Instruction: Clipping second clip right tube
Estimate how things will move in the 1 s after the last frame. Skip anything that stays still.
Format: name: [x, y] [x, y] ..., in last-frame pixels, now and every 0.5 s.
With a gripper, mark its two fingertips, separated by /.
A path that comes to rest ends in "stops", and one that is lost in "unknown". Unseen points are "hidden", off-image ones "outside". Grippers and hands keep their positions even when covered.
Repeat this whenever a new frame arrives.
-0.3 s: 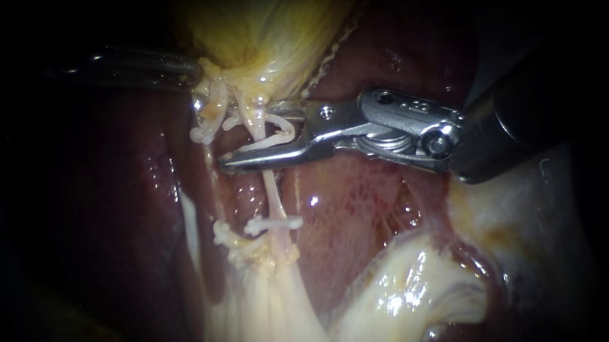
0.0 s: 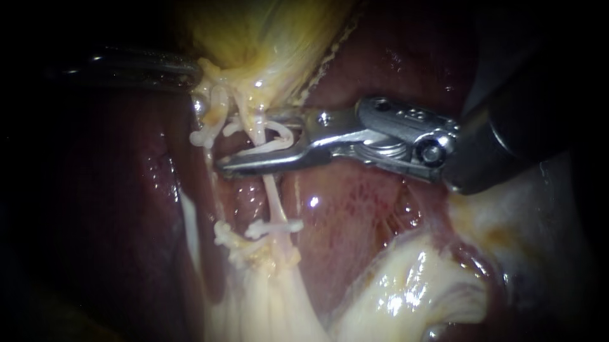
white surgical clip: [261, 139] [265, 199] [271, 218]
right gripper: [217, 167]/[228, 120] [224, 231]/[233, 184] [236, 249]/[239, 210]

